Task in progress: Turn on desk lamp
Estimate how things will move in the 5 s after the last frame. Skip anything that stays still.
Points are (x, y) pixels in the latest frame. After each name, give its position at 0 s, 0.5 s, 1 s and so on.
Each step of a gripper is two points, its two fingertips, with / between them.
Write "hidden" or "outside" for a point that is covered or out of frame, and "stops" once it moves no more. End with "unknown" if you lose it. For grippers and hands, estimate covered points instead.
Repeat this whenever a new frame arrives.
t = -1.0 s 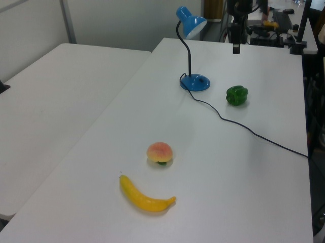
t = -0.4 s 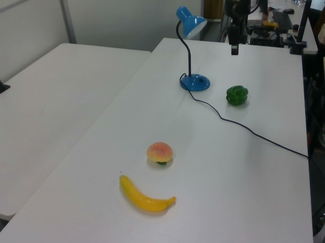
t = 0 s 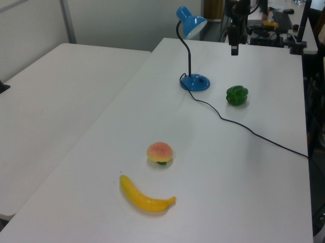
gripper: (239, 43)/(235, 55) (239, 44)/(235, 55) (238, 50)/(236, 55) (233, 54)/(233, 54) (229, 57)/(229, 58) (226, 69)/(226, 69) (217, 77)/(217, 77) (211, 77)/(211, 77) (206, 75)/(205, 76) (204, 77)/(204, 77) (201, 78)/(201, 78)

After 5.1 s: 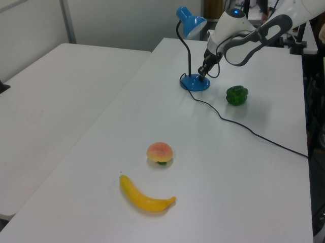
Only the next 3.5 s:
gripper: (201, 78)/(201, 78) (200, 78)/(200, 78) (200, 78)/(200, 78) (199, 77)/(199, 78) (201, 75)/(201, 75) (207, 82)/(207, 82) (217, 72)/(217, 72) (234, 50)/(234, 50)

